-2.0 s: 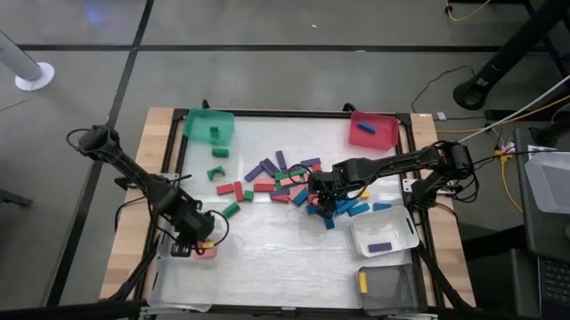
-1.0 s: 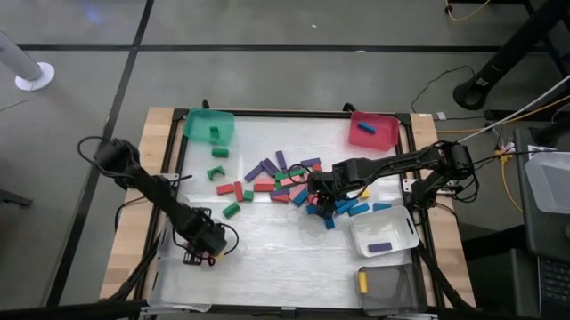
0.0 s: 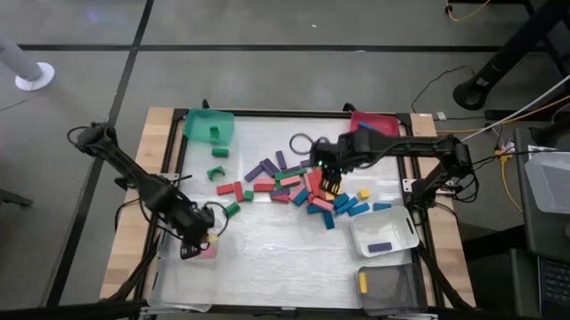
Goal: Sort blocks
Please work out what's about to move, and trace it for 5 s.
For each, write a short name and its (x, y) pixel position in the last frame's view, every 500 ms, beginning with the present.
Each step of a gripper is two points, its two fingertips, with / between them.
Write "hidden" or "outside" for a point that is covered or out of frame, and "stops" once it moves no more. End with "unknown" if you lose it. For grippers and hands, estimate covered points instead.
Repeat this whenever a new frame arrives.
long red block: (195, 244) (186, 281) (186, 287) (196, 285) (204, 284) (209, 284) stops
robot's left gripper: (200, 241)/(200, 243) (190, 282)/(189, 284) (187, 285)/(187, 289) (188, 281)/(187, 288) (211, 212)/(212, 219) (224, 178)/(226, 185) (224, 177)/(226, 188) (228, 180)/(230, 190) (226, 184)/(228, 193) (227, 183)/(228, 188) (212, 197)/(212, 202)
robot's right gripper: (328, 173)/(333, 161) (333, 159)/(339, 148) (319, 172)/(324, 161) (317, 171)/(322, 161) (315, 180)/(321, 170) (315, 187)/(320, 177) (307, 185)/(313, 174) (305, 185)/(311, 175) (307, 185)/(313, 175) (310, 175)/(320, 168) (306, 181)/(316, 175)

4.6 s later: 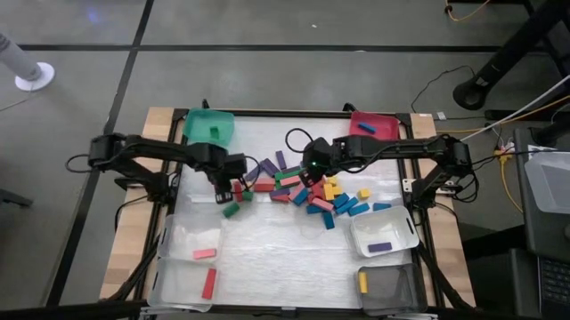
short red block: hidden hidden hidden (175, 276) (191, 292) stops
pink block: hidden hidden hidden (288, 180) (288, 180) (289, 180) hidden (234, 191) (212, 214) (210, 223) (208, 233)
robot's left gripper: (225, 181)/(226, 187) (206, 203)/(206, 209) (177, 246)/(174, 251) (175, 271)/(169, 280) (173, 273)/(168, 282) (172, 255)/(170, 263) (190, 223)/(189, 231) (195, 198)/(196, 206) (197, 189)/(198, 196) (198, 180)/(199, 187) (198, 178)/(200, 186)
robot's right gripper: (310, 174)/(320, 168) (304, 182)/(314, 177) (303, 180)/(313, 175) (301, 182)/(311, 177) (302, 185)/(311, 179) (305, 182)/(307, 181) (283, 175)/(285, 174) (230, 189)/(231, 186) (211, 216)/(211, 214) (210, 225)/(210, 222) (211, 225)/(211, 219)

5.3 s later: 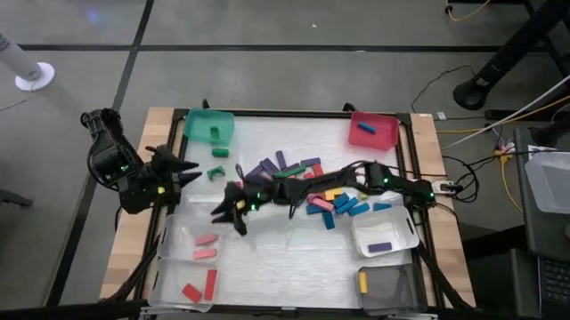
robot's left gripper: (200, 165)/(202, 171) (199, 162)/(203, 167) (201, 170)/(205, 176) (212, 167)/(215, 174) (213, 170)/(217, 175) (216, 175)/(217, 175) (214, 173)/(218, 178) (226, 170)/(230, 177) (229, 166)/(234, 174) (231, 166)/(234, 171) (243, 165)/(243, 165)
robot's right gripper: (211, 218)/(211, 211) (239, 177)/(240, 172) (276, 159)/(278, 152) (309, 150)/(312, 143) (320, 136)/(322, 129) (323, 137)/(324, 130) (328, 153)/(329, 146) (328, 153)/(329, 146) (328, 152)/(329, 146) (327, 152)/(329, 146) (321, 149)/(322, 143)

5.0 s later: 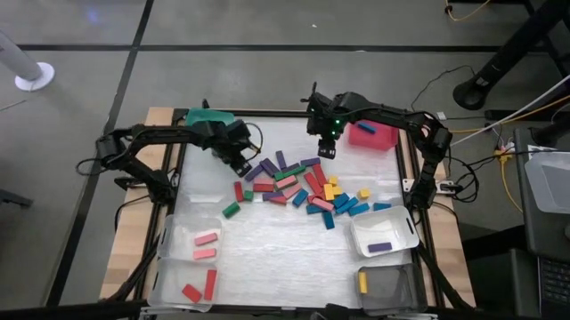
purple block: (310, 162) (310, 162) (310, 162) (310, 162) (310, 162) (310, 162) hidden hidden (335, 142) hidden hidden
robot's left gripper: (243, 165)/(243, 165) (229, 123)/(230, 124) (218, 120)/(223, 122) (217, 119)/(224, 122) (218, 119)/(224, 122) (218, 120)/(224, 123) (219, 120)/(225, 123) (225, 123)/(231, 126) (225, 123)/(231, 126) (231, 128)/(236, 131) (236, 133)/(242, 137)
robot's right gripper: (321, 149)/(322, 143) (310, 142)/(311, 136) (309, 147)/(310, 141) (310, 151)/(311, 145) (310, 164)/(308, 157) (309, 166)/(308, 160) (311, 166)/(309, 161) (318, 150)/(316, 144) (334, 142)/(335, 137) (326, 171)/(328, 166) (362, 205)/(365, 199)

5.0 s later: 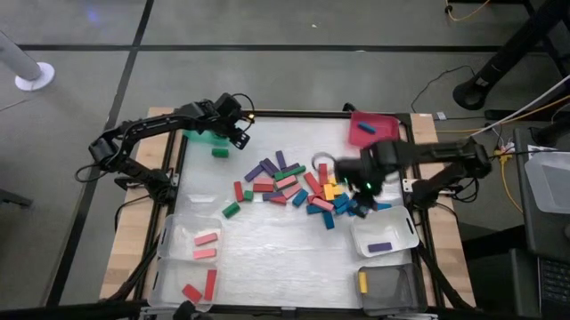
purple block: (254, 173) (254, 173) (254, 173) (254, 173) (254, 173) (254, 173) (254, 173) (255, 173) (263, 176) (278, 190) (278, 195)
robot's left gripper: (236, 133)/(242, 137) (243, 141)/(247, 146) (253, 159)/(255, 165) (254, 163)/(256, 170) (248, 168)/(252, 173) (246, 174)/(249, 179) (246, 176)/(250, 182) (249, 175)/(251, 178) (265, 180)/(266, 183) (270, 196)/(269, 198) (269, 207)/(267, 209)
robot's right gripper: (362, 205)/(365, 199) (378, 231)/(381, 224) (382, 231)/(385, 224) (380, 234)/(387, 221) (379, 234)/(387, 221) (377, 235)/(385, 221) (376, 236)/(383, 222) (376, 236)/(383, 222) (360, 226)/(367, 212) (305, 196)/(310, 178) (289, 205)/(288, 187)

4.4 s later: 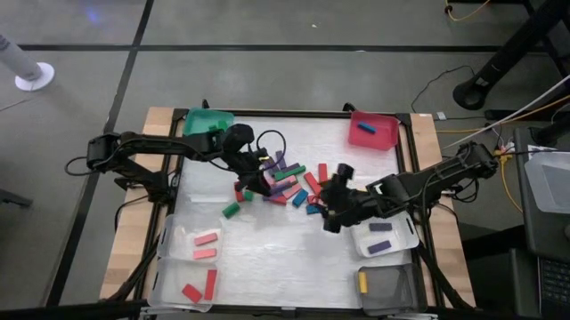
purple block: (278, 188) (278, 194) (278, 200) (278, 204) (280, 202) (281, 201) hidden hidden (360, 231) stops
robot's left gripper: (271, 193)/(270, 195) (270, 206)/(267, 208) (270, 207)/(267, 210) (271, 206)/(268, 208) (273, 204)/(270, 207) (274, 204)/(269, 207) (278, 195)/(272, 202) (278, 187)/(273, 193) stops
robot's right gripper: (313, 202)/(317, 184) (290, 201)/(290, 183) (294, 211)/(291, 192) (290, 212)/(287, 194) (284, 211)/(281, 197) (282, 202)/(281, 198) (313, 202)/(313, 199) (375, 225)/(377, 222) (376, 227)/(378, 220) (346, 185)/(350, 179) (359, 187)/(362, 181)

